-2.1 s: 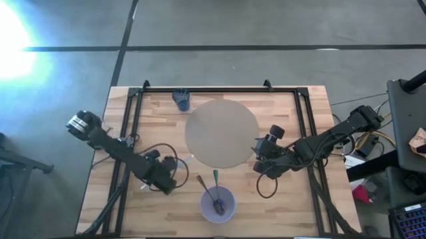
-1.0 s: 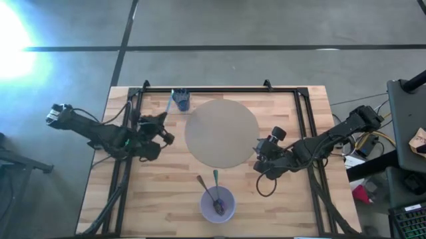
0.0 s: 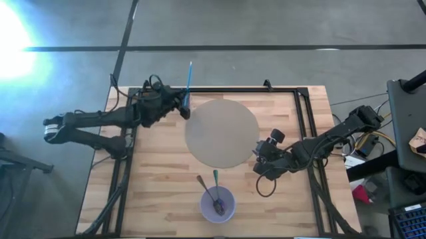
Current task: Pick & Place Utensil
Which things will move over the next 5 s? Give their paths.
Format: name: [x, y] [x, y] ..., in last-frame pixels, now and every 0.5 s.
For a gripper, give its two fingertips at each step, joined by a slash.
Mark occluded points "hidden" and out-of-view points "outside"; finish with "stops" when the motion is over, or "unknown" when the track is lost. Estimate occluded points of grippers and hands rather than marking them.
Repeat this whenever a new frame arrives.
blue straw: [188, 84] [183, 76] [184, 78] [186, 80] [186, 83] [187, 85] [187, 86] [187, 86] [188, 86] stops
robot's left gripper: [188, 90]/[188, 90] [184, 78]/[184, 78] [183, 80]/[183, 80] [185, 82]/[185, 82] [185, 86]/[185, 86] [185, 88]/[185, 88] [185, 89]/[185, 89] [185, 89]/[185, 89] [184, 89]/[186, 90] [183, 86]/[188, 90] [178, 82]/[183, 86]

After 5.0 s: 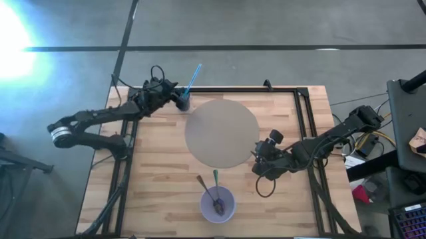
robot's left gripper: [178, 82]/[183, 86] [175, 85]/[179, 90] [179, 105]/[181, 112] [178, 134]/[179, 141] [174, 143]/[174, 150] stops
robot's right gripper: [251, 151]/[255, 144] [249, 152]/[253, 145] [243, 161]/[246, 153] [233, 172]/[235, 164] [231, 186]/[234, 179] [230, 193]/[234, 186] [229, 193]/[233, 186] [227, 194]/[230, 187] [227, 191]/[230, 186] stops

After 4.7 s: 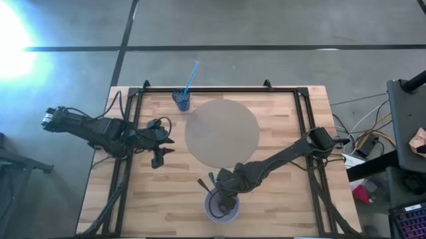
purple bowl: [222, 205] [223, 206] [222, 191] [220, 176] [219, 161] [220, 141] [222, 139] [224, 137] stops
brown-handled utensil: [214, 197] [214, 198] [213, 183] [212, 169] [210, 155] [213, 133] [216, 131] [218, 129] stops
green-handled utensil: [218, 193] [219, 193] [217, 179] [216, 164] [214, 150] [217, 129] [220, 127] [222, 125] stops
robot's right gripper: [228, 189]/[228, 189] [228, 189]/[228, 189] [227, 186]/[227, 186] [225, 168]/[225, 168] [224, 147]/[224, 147] [226, 128]/[226, 128] [229, 128]/[229, 128] [231, 122]/[231, 122] stops

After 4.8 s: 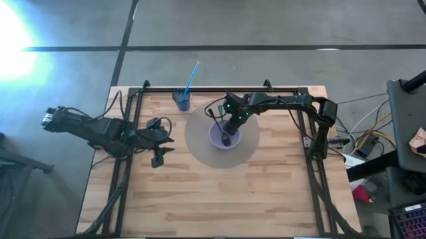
robot's left gripper: [173, 141]/[174, 148] [173, 141]/[174, 149] [173, 141]/[174, 149] [173, 141]/[174, 149] [173, 140]/[174, 147] [168, 137]/[168, 140] [169, 146]/[169, 146] [170, 154]/[170, 154] [167, 158]/[167, 158] [165, 157]/[165, 157] [165, 154]/[165, 154]
robot's right gripper: [232, 124]/[232, 124] [232, 124]/[233, 124] [231, 126]/[234, 122] [232, 126]/[236, 121] [235, 120]/[239, 115] [243, 131]/[244, 125] [251, 142]/[251, 140] [255, 150]/[255, 150] [261, 153]/[261, 153] [269, 151]/[269, 151] [270, 149]/[270, 149]

